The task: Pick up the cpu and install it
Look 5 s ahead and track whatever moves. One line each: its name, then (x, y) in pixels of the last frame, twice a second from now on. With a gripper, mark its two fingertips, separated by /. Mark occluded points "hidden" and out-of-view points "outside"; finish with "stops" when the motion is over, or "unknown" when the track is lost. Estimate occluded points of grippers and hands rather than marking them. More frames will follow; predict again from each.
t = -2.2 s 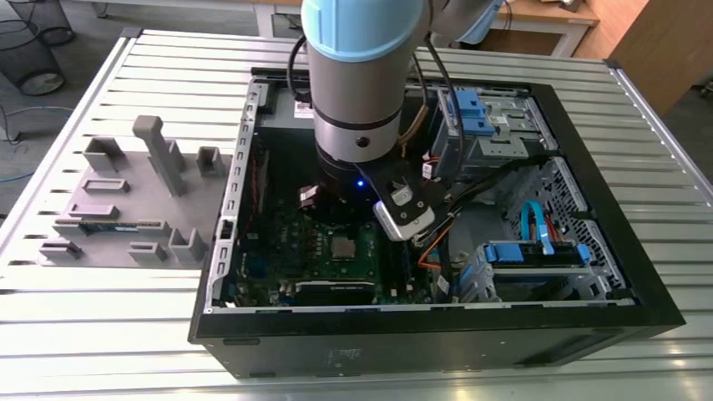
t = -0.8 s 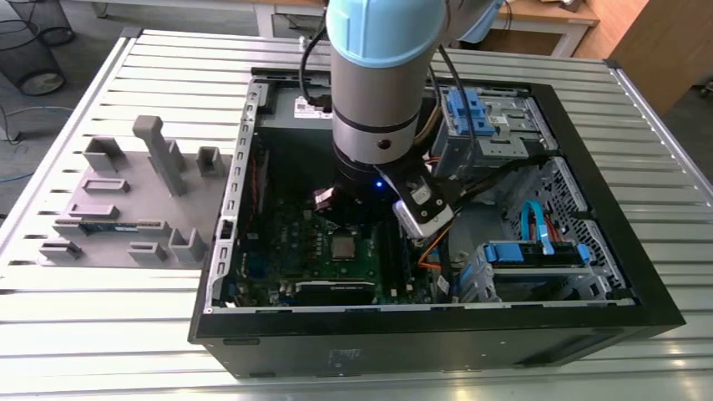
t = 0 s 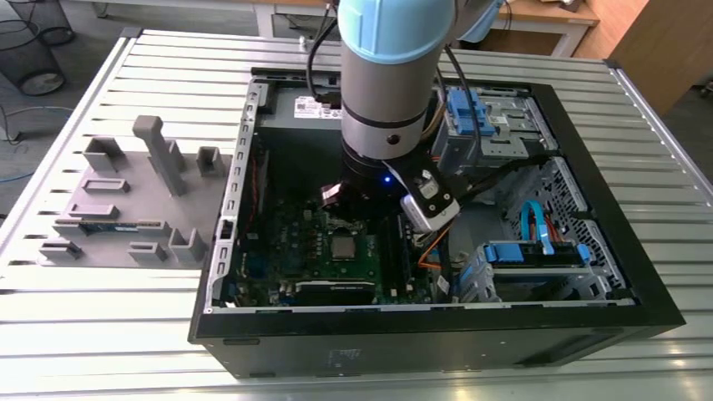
gripper: (373, 230)/(373, 230) (375, 226)/(375, 226) (377, 222)/(376, 222) (378, 218)/(377, 218) (378, 217)/(378, 217) (378, 217)/(378, 217) (378, 215)/(378, 215) (379, 211)/(379, 211) (380, 209)/(380, 209) stops

